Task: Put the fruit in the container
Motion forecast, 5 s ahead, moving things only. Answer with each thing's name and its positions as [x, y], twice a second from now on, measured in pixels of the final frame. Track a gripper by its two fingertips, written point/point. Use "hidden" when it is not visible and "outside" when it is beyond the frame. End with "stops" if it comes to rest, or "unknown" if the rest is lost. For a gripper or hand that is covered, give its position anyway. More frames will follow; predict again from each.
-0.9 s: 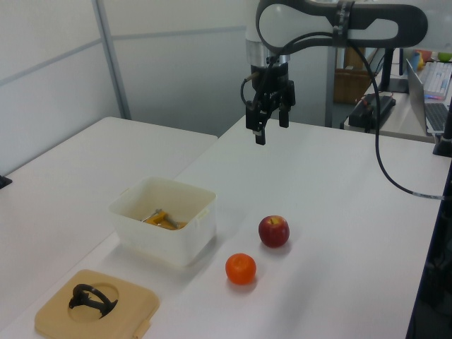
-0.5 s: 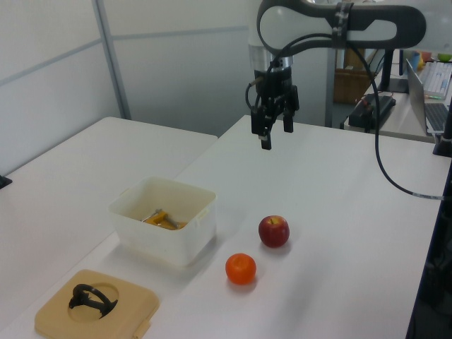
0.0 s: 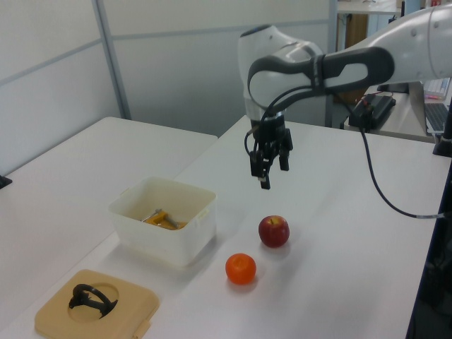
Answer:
red apple: [274, 232] [274, 232] [270, 230] [249, 191] [196, 160] [186, 218] [188, 221] stops
orange: [241, 269] [241, 269] [241, 269] [241, 269] [241, 269] [241, 269] [241, 269] [241, 269] [241, 269] [231, 242] [204, 185]
gripper: [284, 171]/[267, 188] [283, 209]/[268, 229] [285, 230]/[273, 249] [264, 191]/[251, 209] [209, 160]/[192, 177] [196, 165]/[172, 181] [231, 191]/[210, 211] [247, 226]/[228, 249] [248, 253]/[233, 279] [245, 249]/[232, 271] [220, 166]/[202, 181]

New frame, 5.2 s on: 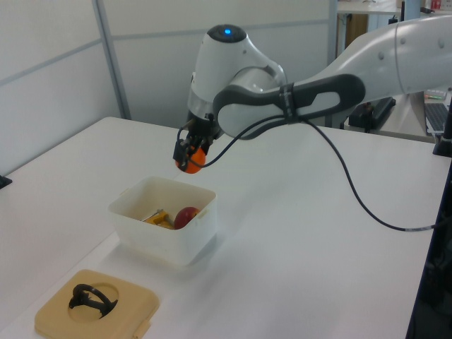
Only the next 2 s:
orange: [190, 158] [182, 196] [153, 209] stops
gripper: [201, 155]/[182, 168] [194, 169]/[171, 185] [231, 169]/[208, 187] [270, 146]/[248, 165] [295, 126]/[274, 144]

